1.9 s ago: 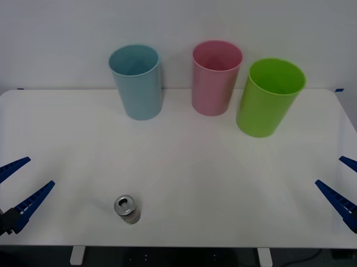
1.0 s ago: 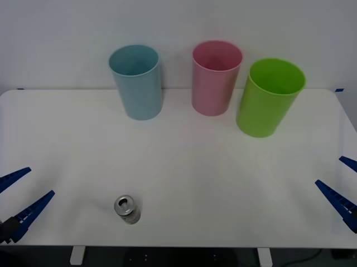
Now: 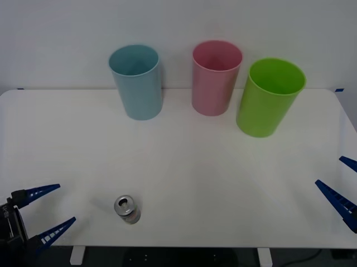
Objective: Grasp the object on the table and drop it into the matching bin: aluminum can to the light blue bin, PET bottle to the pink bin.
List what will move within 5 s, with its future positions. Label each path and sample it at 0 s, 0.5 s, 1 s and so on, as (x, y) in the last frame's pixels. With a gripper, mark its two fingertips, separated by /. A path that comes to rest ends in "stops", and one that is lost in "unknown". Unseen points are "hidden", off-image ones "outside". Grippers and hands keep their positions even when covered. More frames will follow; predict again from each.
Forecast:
aluminum can: (128, 210) (128, 210) (128, 210) (128, 210) (128, 210) (128, 210) (128, 210) (127, 208) (128, 207) (116, 197) (98, 181)
robot's left gripper: (73, 216)/(58, 186) (90, 224)/(77, 191) (100, 228)/(89, 193) (113, 228)/(102, 193) (125, 226)/(114, 191) (139, 222)/(128, 189) (143, 220)/(131, 187) (139, 210)/(133, 193) (139, 203)/(138, 201) (126, 191)/(125, 190) (107, 173)/(105, 172)

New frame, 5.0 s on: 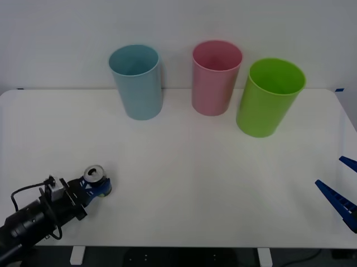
aluminum can: (98, 181) (88, 160) (87, 129) (85, 100) (80, 69) (88, 52) (102, 39) (114, 28) (122, 27) (124, 28) hidden
robot's left gripper: (107, 173)/(105, 172) (94, 152)/(92, 151) (96, 121)/(94, 120) (93, 89)/(91, 88) (86, 58)/(85, 58) (90, 31)/(88, 31) (106, 26)/(104, 26) (122, 21)/(120, 20) (128, 20)/(127, 19) (134, 22)/(124, 19) (142, 23)/(115, 15)

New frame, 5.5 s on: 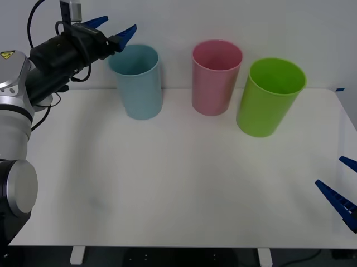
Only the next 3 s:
robot's left gripper: (131, 26)/(105, 18) (110, 41)/(85, 32) (86, 70)/(61, 56) (59, 104)/(36, 84) (42, 132)/(18, 108) (27, 157)/(3, 131) (23, 166)/outside

